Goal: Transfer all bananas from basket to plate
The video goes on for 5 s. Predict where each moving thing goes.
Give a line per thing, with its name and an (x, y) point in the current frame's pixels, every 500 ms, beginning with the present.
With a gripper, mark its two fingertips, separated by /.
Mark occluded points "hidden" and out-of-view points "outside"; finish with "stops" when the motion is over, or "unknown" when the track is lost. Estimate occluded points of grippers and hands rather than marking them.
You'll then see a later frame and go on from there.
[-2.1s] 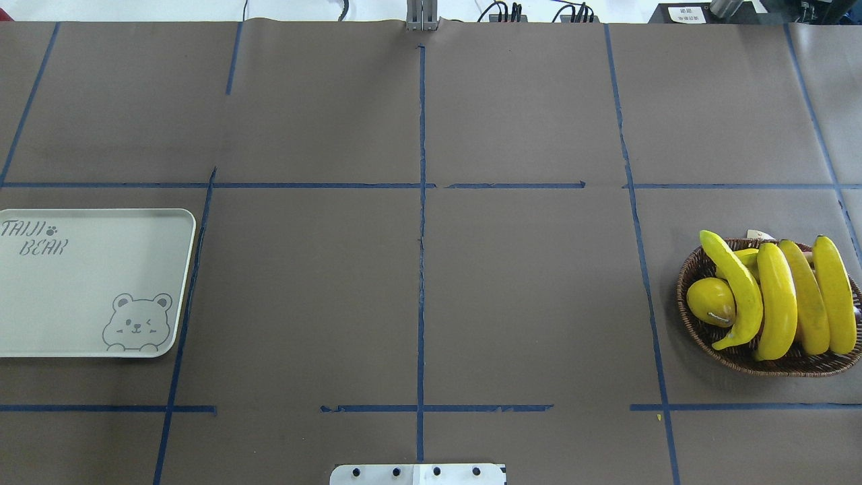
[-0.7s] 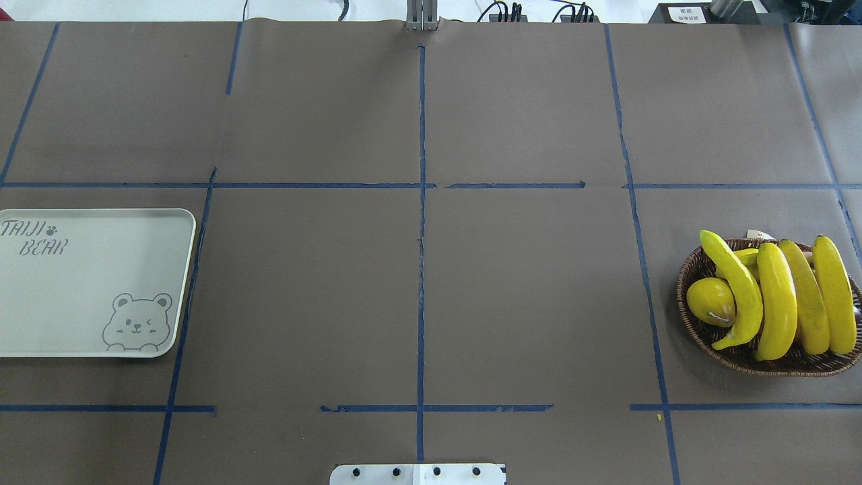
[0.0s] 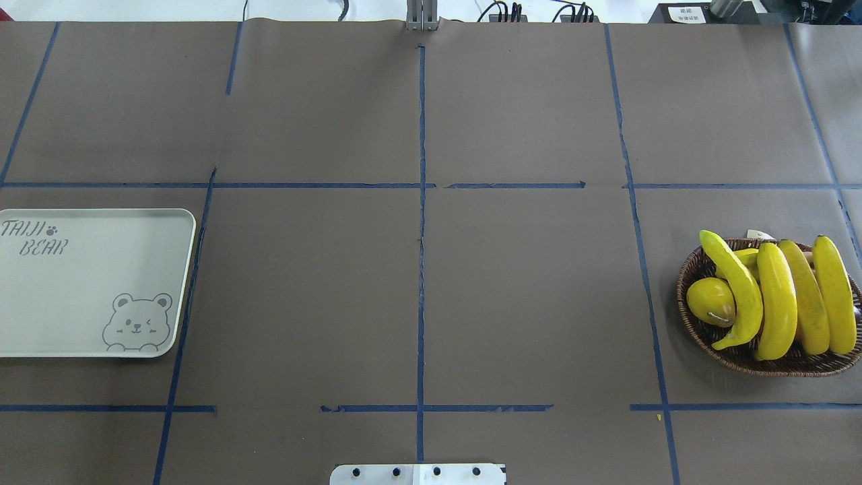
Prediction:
robot's right gripper: outside outside outside outside outside outside outside (845, 293)/outside (833, 303)/outside (831, 308)/outside (832, 311)/outside

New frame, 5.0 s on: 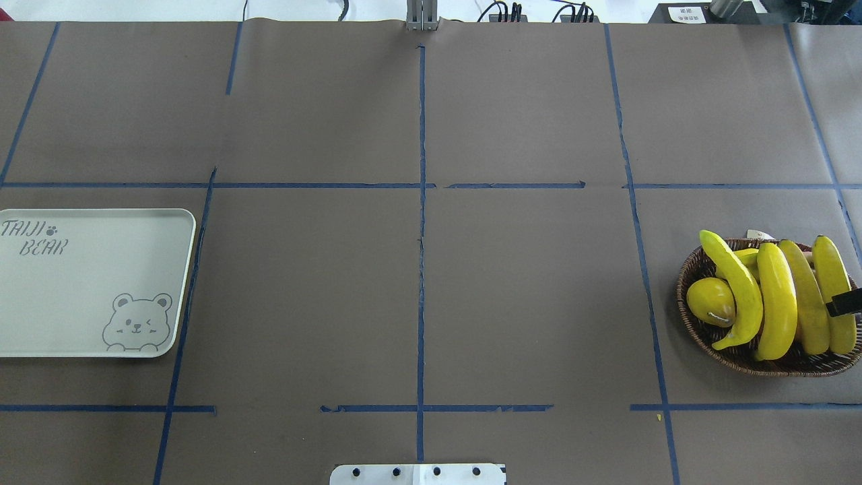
yellow banana: (836, 292) (840, 296) (843, 299) (847, 303) (848, 300) (850, 299) stops

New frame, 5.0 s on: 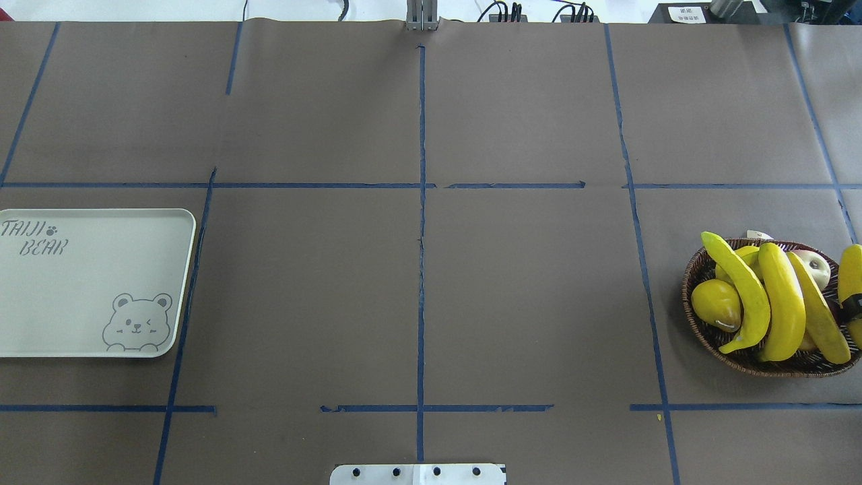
yellow banana: (853, 294) (855, 272) (858, 246) (828, 215) (760, 183) (674, 173) (587, 195) (500, 218) (437, 238) (420, 246) (415, 251)
robot's left gripper: outside outside outside outside outside outside/(27, 116) (82, 150)/(122, 130) (177, 163)/(206, 126) (280, 167)/(306, 113) (351, 198)/(377, 137) (393, 235)/(420, 174)
robot's right gripper: (844, 317)/outside (854, 296)/outside outside (831, 237)/(849, 237) (752, 180)/(768, 184) (664, 169)/(679, 176) (564, 198)/(578, 205) (485, 218)/(500, 226) (425, 245)/(441, 252) (409, 254)/(426, 261) (406, 256)/(422, 263)

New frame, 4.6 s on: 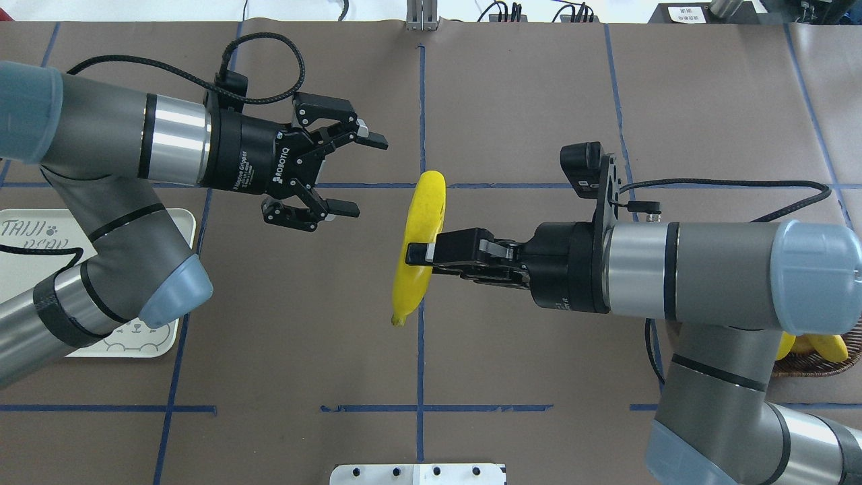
yellow banana: (419, 247) (414, 253) (413, 254) (411, 258) (399, 250) (327, 212) (176, 216) (81, 244) (38, 269) (17, 278) (14, 279)
robot's left gripper: (360, 207)/(386, 146) (402, 242)/(430, 181) (418, 247)/(445, 186) (434, 231)/(445, 204) (428, 225)/(437, 203) (347, 176)/(354, 156) (197, 181)/(209, 171) (68, 232)/(85, 227) (36, 255)/(53, 250) (22, 264)/(40, 259) (9, 263)/(27, 259)
robot's right gripper: (408, 254)/(425, 261) (405, 257)/(422, 265) (404, 260)/(421, 267) (403, 262)/(420, 270) (402, 253)/(442, 274) (452, 212)/(492, 237) (523, 187)/(569, 204) (548, 187)/(594, 201) stops

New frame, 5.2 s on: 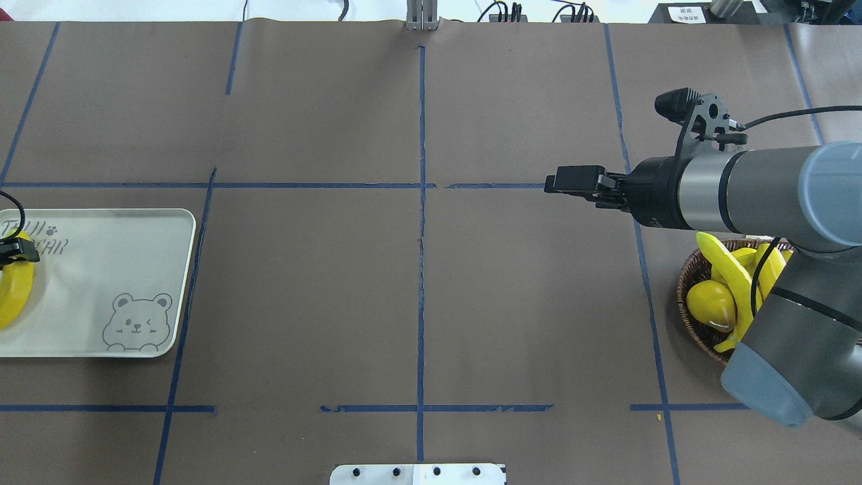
darker yellow banana: (815, 307) (815, 307) (815, 307) (815, 307) (815, 307) (815, 307) (815, 307) (815, 307) (815, 307) (821, 304) (837, 280)
robot's left gripper: (7, 263)/(30, 257) outside/(42, 239) outside/(25, 215) outside/(37, 188) outside/(45, 184) outside/(52, 178) (3, 192)/(56, 176) (4, 192)/(57, 176) (4, 191)/(57, 175) (4, 192)/(57, 176) (11, 196)/(63, 179)
robot's right gripper: (548, 185)/(595, 199) (558, 180)/(605, 195) (637, 186)/(688, 194) (737, 229)/(792, 232) (797, 281)/(851, 277) (823, 313)/outside (815, 323)/outside (808, 331)/(852, 317) (802, 329)/(843, 316) (809, 322)/(825, 317) (829, 302)/(845, 298)

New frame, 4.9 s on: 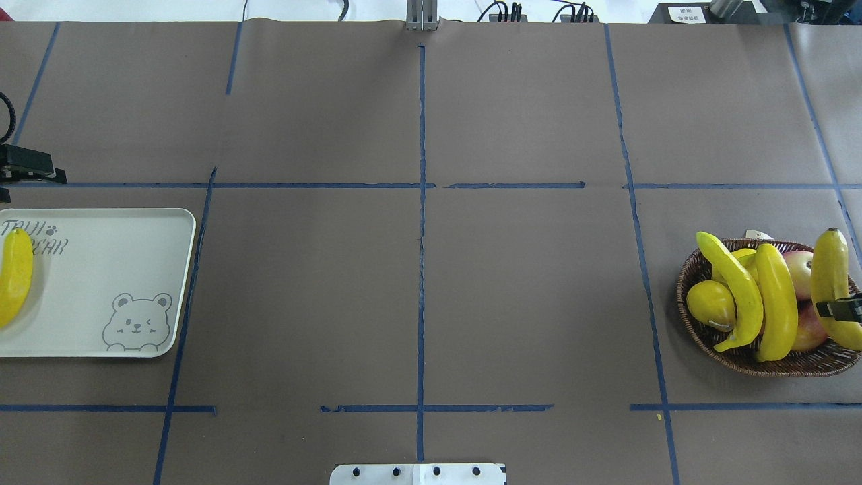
darker yellow banana: (832, 291) (836, 234) (738, 167) (570, 193) (461, 212) (420, 222) (412, 232) (409, 237) (407, 241) (402, 228) (375, 205)
robot's left gripper: (9, 195)/(61, 179) (38, 185)/(87, 165) (122, 157)/(166, 128) (221, 158)/(264, 121) (277, 169)/(322, 133) (318, 180)/(361, 148) (365, 193)/(411, 163) (389, 207)/(434, 180) (404, 208)/(433, 191) (407, 206)/(428, 195) (382, 173)/(401, 160)
robot's right gripper: (822, 309)/(838, 304) (839, 252)/(852, 250) (719, 177)/(732, 180) (553, 200)/(570, 203) (436, 227)/(456, 228) (398, 235)/(420, 236) (390, 246)/(412, 246) (383, 252)/(405, 251) (384, 252)/(406, 252) (381, 252)/(419, 252) (404, 247)/(467, 247)

